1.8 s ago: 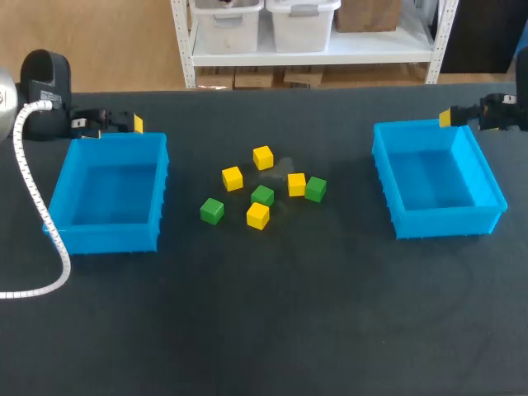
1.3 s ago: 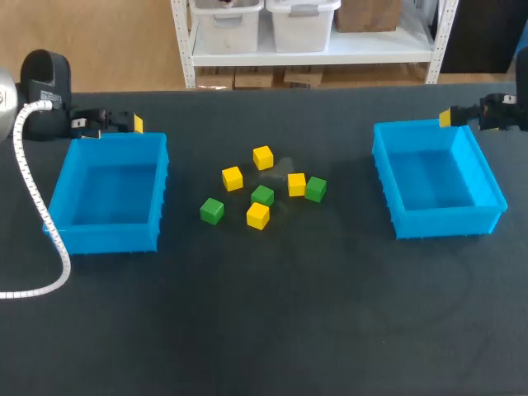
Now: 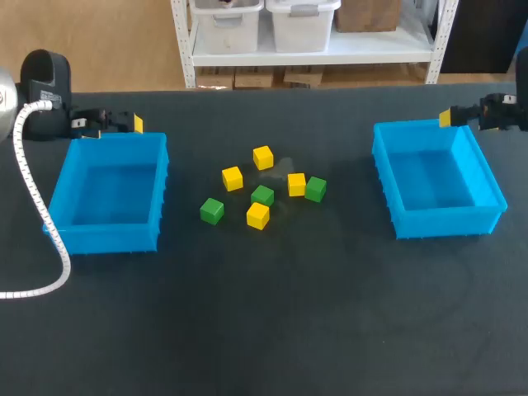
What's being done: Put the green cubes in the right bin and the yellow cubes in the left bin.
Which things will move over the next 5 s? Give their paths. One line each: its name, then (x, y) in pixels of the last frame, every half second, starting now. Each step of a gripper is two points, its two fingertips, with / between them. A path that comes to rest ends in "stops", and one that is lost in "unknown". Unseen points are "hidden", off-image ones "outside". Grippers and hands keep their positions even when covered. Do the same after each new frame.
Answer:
robot's right gripper: (443, 122)/(480, 125) (424, 103)/(460, 91) (379, 95)/(405, 64) (334, 109)/(342, 69) (318, 140)/(319, 100) (315, 176)/(314, 136) (305, 190)/(303, 148) (300, 194)/(297, 154) (306, 193)/(305, 153) (313, 196)/(317, 158) (316, 198)/(321, 167)

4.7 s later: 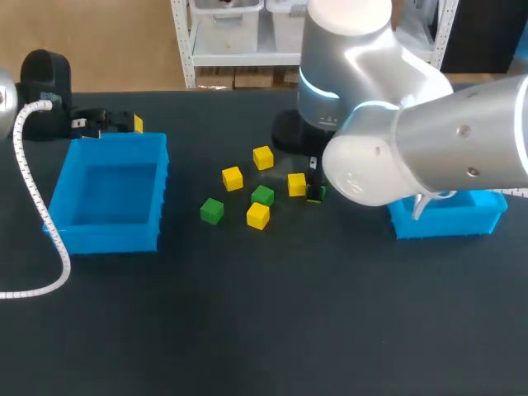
green cube: (315, 189) (316, 188) (322, 173) (347, 135) (404, 120) (417, 157) (409, 163) stops
robot's right gripper: (314, 198)/(319, 161) (315, 196)/(319, 175) (318, 184)/(322, 170) (345, 137)/(351, 124) (404, 119)/(414, 106) (425, 135)/(438, 121) (413, 121)/(436, 84) (372, 120)/(386, 78) (335, 140)/(344, 99) (308, 160)/(317, 123) (281, 187)/(294, 152)

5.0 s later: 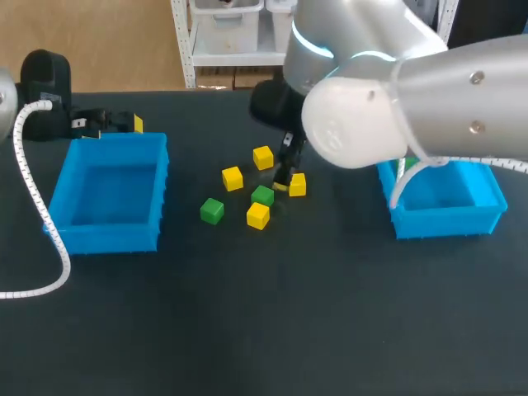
green cube: (262, 197) (262, 197) (262, 197) (262, 197) (264, 195) (273, 181) (283, 164) (329, 133) (386, 126) (415, 147) (438, 168)
robot's right gripper: (281, 187)/(294, 152) (261, 194)/(278, 160) (257, 193)/(276, 161) (258, 198)/(276, 166) (261, 199)/(275, 174) (263, 196)/(270, 185) (274, 173)/(281, 162) (323, 133)/(331, 122) (382, 126)/(393, 116) (415, 138)/(427, 128) (393, 138)/(417, 106)

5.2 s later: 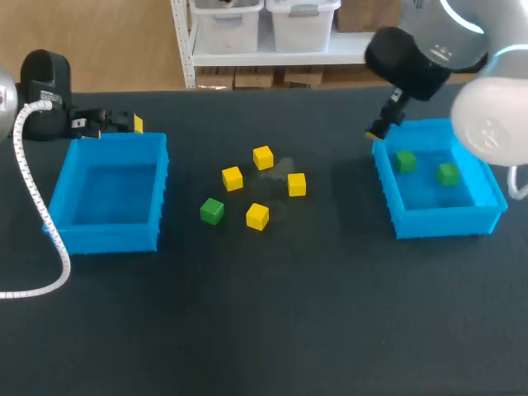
green cube: (212, 211) (212, 211) (212, 211) (212, 211) (212, 211) (212, 211) (212, 211) (215, 203) (235, 173) (255, 143) (305, 124)
robot's right gripper: (375, 135)/(396, 99) (321, 151)/(332, 110) (271, 174)/(276, 131) (239, 196)/(242, 154) (220, 214)/(222, 173) (214, 220)/(216, 180) (213, 223)/(217, 186) (218, 213)/(219, 200) (219, 195)/(222, 181) (243, 151)/(247, 138) (315, 120)/(322, 107)

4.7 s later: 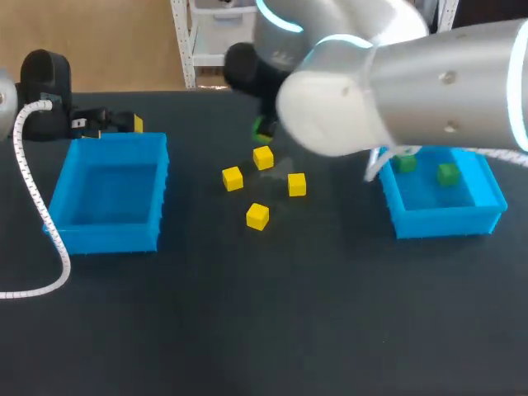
green cube: (263, 130) (333, 120) (403, 110) (422, 125) (426, 169) (433, 191) (436, 195) stops
robot's left gripper: (98, 133)/(137, 129) (98, 133)/(137, 129) (98, 133)/(137, 129) (98, 133)/(137, 129) (98, 133)/(137, 129) (98, 133)/(137, 129) (85, 84)/(121, 95) (118, 48)/(143, 68) (168, 48)/(183, 70) (199, 67)/(207, 88) (216, 89)/(221, 109)
robot's right gripper: (266, 136)/(271, 123) (346, 112)/(355, 100) (404, 114)/(414, 104) (423, 130)/(434, 122) (420, 139)/(434, 128) (405, 144)/(436, 121) stops

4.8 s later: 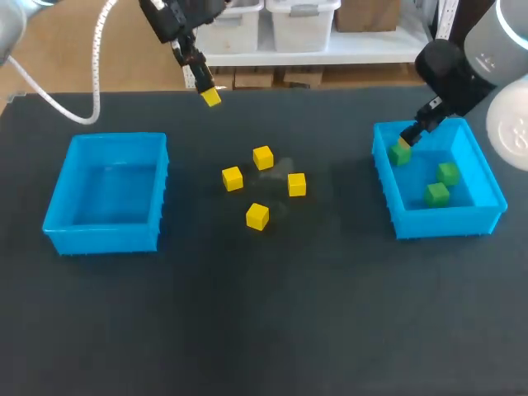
yellow cube: (263, 158) (263, 158) (263, 158) (263, 158) (262, 158) (262, 158) (263, 158) (264, 158) (264, 156) (264, 142) (236, 116)
robot's left gripper: (208, 82)/(214, 102) (223, 94)/(231, 115) (247, 110)/(254, 131) (259, 127)/(267, 149) (263, 146)/(271, 168) (260, 150)/(268, 173) (255, 137)/(264, 162) (260, 143)/(270, 169) (261, 153)/(267, 168) (262, 146)/(267, 155) (236, 108)/(242, 117)

